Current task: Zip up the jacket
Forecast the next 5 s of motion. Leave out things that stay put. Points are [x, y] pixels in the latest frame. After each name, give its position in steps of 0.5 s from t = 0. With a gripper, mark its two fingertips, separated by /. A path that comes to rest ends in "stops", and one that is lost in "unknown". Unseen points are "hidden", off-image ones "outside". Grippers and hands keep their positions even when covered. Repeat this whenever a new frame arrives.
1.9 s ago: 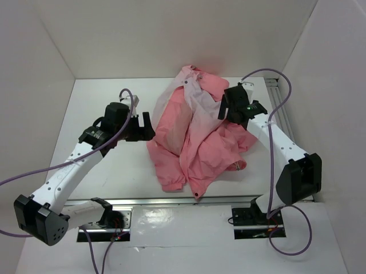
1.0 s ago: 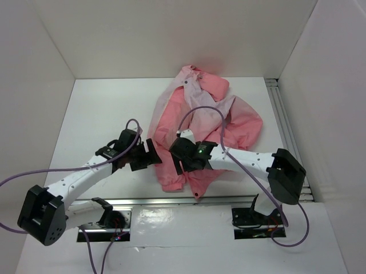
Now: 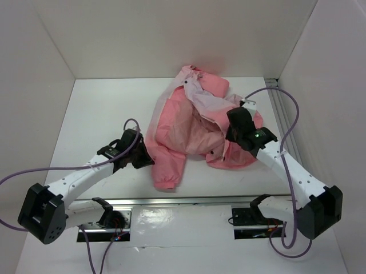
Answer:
pink jacket: [199, 126] [198, 126] [197, 126] [197, 126] [196, 126] [195, 126] [195, 127] [196, 128] [196, 128] [195, 131] [193, 133]
robot's left gripper: [153, 162]/[153, 162] [138, 161]/[138, 161] [136, 156]/[136, 156] [135, 160]/[135, 160] [132, 158]/[132, 158] [138, 145]/[151, 140] [181, 158]/[187, 158] [193, 160]/[198, 160] [192, 154]/[192, 154] [168, 156]/[168, 156] [157, 149]/[157, 149]
robot's right gripper: [231, 133]/[231, 133] [241, 120]/[246, 122] [202, 103]/[218, 105] [150, 129]/[169, 127] [170, 123]/[170, 123] [192, 129]/[192, 129] [191, 133]/[191, 133] [186, 133]/[186, 133] [185, 137]/[185, 137] [204, 128]/[220, 131] [228, 148]/[232, 149]

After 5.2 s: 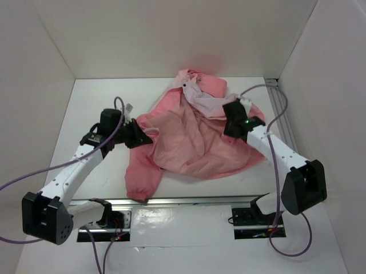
pink jacket: [193, 133] [186, 108] [186, 134] [189, 135] stops
robot's left gripper: [151, 140]/[151, 140] [108, 68]/[108, 68] [121, 120]/[121, 120] [162, 150]/[162, 150] [155, 171]/[155, 171] [153, 172]/[153, 172] [150, 173]/[168, 182] [163, 166]/[177, 170] [158, 160]/[171, 161] [159, 162]/[173, 163] [168, 168]/[183, 170]
robot's right gripper: [231, 132]/[231, 132] [261, 69]/[261, 69] [220, 150]/[230, 151] [209, 124]/[220, 125] [175, 127]/[189, 127] [167, 117]/[179, 120] [182, 110]/[182, 110] [201, 116]/[206, 118] [186, 173]/[193, 174] [180, 169]/[185, 170] [184, 158]/[184, 158]

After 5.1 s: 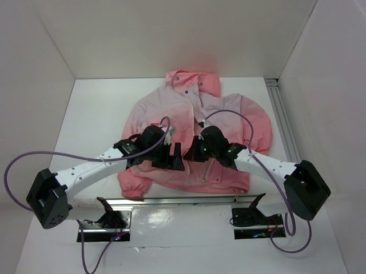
robot's left gripper: [170, 166]/[184, 168] [177, 167]/[188, 168] [183, 166]/[189, 167] [183, 168]/[190, 168] [187, 169]/[188, 169] [183, 167]/[183, 167] [175, 161]/[175, 161] [176, 161]/[176, 161] [176, 161]/[176, 161] [178, 160]/[178, 160] [186, 157]/[186, 157]
robot's right gripper: [185, 157]/[185, 157] [185, 155]/[185, 155] [185, 154]/[185, 154] [185, 155]/[185, 155] [185, 156]/[185, 156] [191, 144]/[198, 145] [211, 172]/[225, 176] [207, 173]/[220, 176] [211, 174]/[213, 174] [207, 165]/[207, 165] [196, 164]/[196, 164]

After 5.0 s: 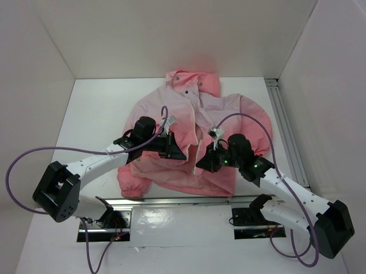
robot's left gripper: [186, 157]/[186, 157] [186, 158]/[186, 158] [187, 162]/[187, 162] [189, 164]/[189, 164] [189, 163]/[189, 163] [187, 161]/[187, 161] [187, 161]/[187, 161] [186, 163]/[186, 163] stops

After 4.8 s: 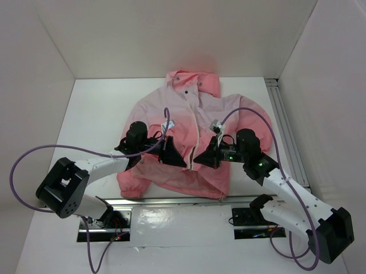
robot's left gripper: [187, 165]/[187, 165] [184, 160]/[184, 160] [177, 152]/[177, 152] [176, 153]/[176, 153] [175, 153]/[175, 153] [175, 154]/[175, 154] [175, 155]/[175, 155] [177, 156]/[177, 156] [178, 157]/[178, 157] [180, 160]/[180, 160] [180, 160]/[180, 160]
robot's right gripper: [194, 159]/[194, 159] [197, 159]/[197, 159] [195, 163]/[195, 163] [188, 163]/[195, 163] [183, 166]/[193, 167] [187, 166]/[189, 167] [193, 162]/[193, 162] [190, 165]/[190, 165] stops

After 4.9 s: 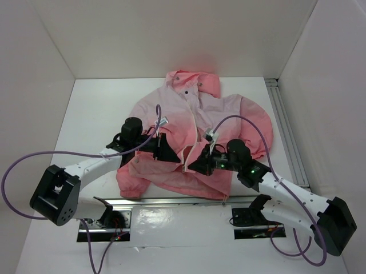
robot's right gripper: [188, 166]/[188, 165] [188, 165]/[188, 165] [189, 164]/[189, 164] [189, 165]/[189, 165] [189, 164]/[189, 164] [190, 163]/[190, 163] [189, 163]/[190, 163] [189, 163]/[189, 163] [190, 162]/[190, 162] [189, 161]/[189, 160] [191, 155]/[191, 155]

